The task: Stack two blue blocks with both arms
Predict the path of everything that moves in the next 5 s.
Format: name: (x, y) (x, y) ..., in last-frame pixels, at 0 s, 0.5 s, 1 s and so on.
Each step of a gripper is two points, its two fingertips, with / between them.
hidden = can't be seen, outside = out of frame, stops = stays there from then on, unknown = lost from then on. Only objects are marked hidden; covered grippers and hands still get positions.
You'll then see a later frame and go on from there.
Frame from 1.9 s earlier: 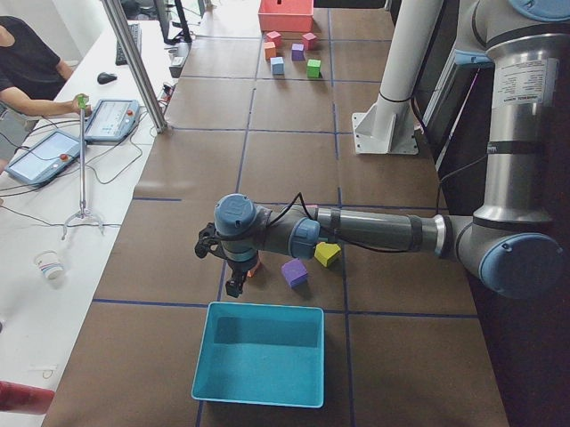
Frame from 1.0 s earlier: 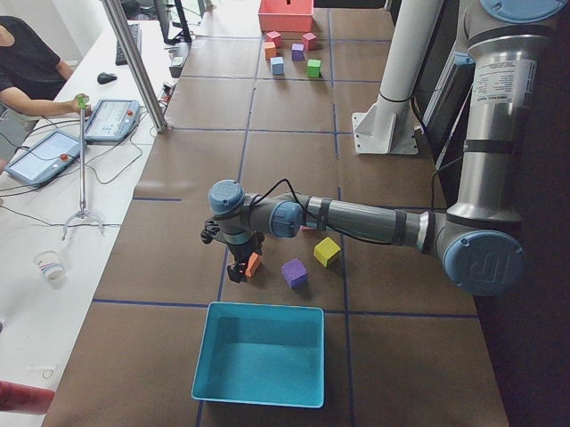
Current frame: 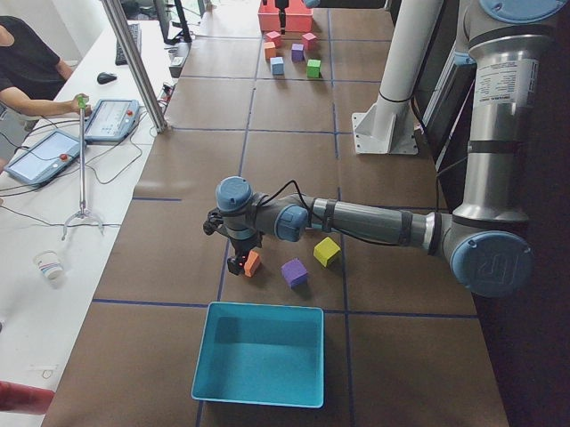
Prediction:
light blue block: (277, 66) (277, 66) (277, 66) (277, 66) (277, 66) (277, 85) (278, 108) (278, 123) (279, 129) stops
left gripper: (233, 273)/(240, 269) (233, 267)/(240, 263) (233, 264)/(240, 261) (233, 262)/(240, 259) (233, 260)/(240, 257) (233, 258)/(240, 256) (233, 256)/(240, 254) (234, 253)/(241, 251) (236, 249)/(243, 245) (241, 236)/(253, 228) (246, 222)/(265, 209)
right gripper: (282, 33)/(282, 29) (281, 48)/(281, 45) (279, 55)/(279, 51) (278, 62)/(278, 56) (277, 68)/(277, 62) (276, 88)/(277, 81) (275, 111)/(278, 103) (275, 126)/(278, 118) (275, 128)/(279, 121) (276, 115)/(278, 109) (276, 99)/(278, 94)

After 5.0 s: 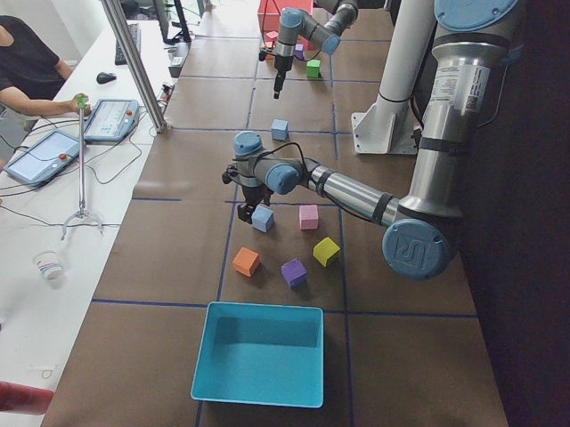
light blue block: (263, 220) (263, 220) (263, 220) (263, 211) (264, 176) (267, 148) (273, 135) (280, 121) stops
left gripper: (246, 222)/(265, 209) (249, 222)/(266, 210) (252, 223)/(268, 211) (255, 215)/(269, 203) (258, 180)/(268, 170) (263, 152)/(270, 143) (270, 139)/(276, 130) (278, 125)/(281, 117) stops
right gripper: (276, 99)/(278, 94) (277, 98)/(279, 94) (279, 97)/(280, 93) (280, 95)/(281, 91) (279, 89)/(281, 86) stops

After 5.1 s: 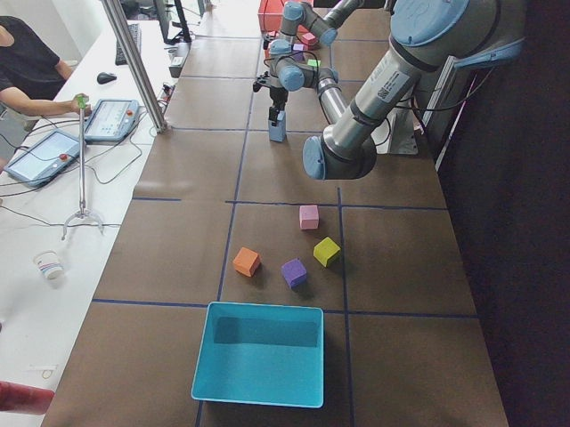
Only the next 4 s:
left gripper: (273, 125)/(279, 116) (266, 112)/(270, 107) (249, 139)/(254, 135) (224, 194)/(231, 191) (201, 247)/(212, 247) (208, 266)/(218, 264) (216, 276)/(224, 273) (223, 286)/(231, 281) (231, 295)/(237, 290)
right gripper: (279, 85)/(281, 82) (276, 76)/(278, 72) (270, 38)/(271, 35) outside outside outside outside outside outside

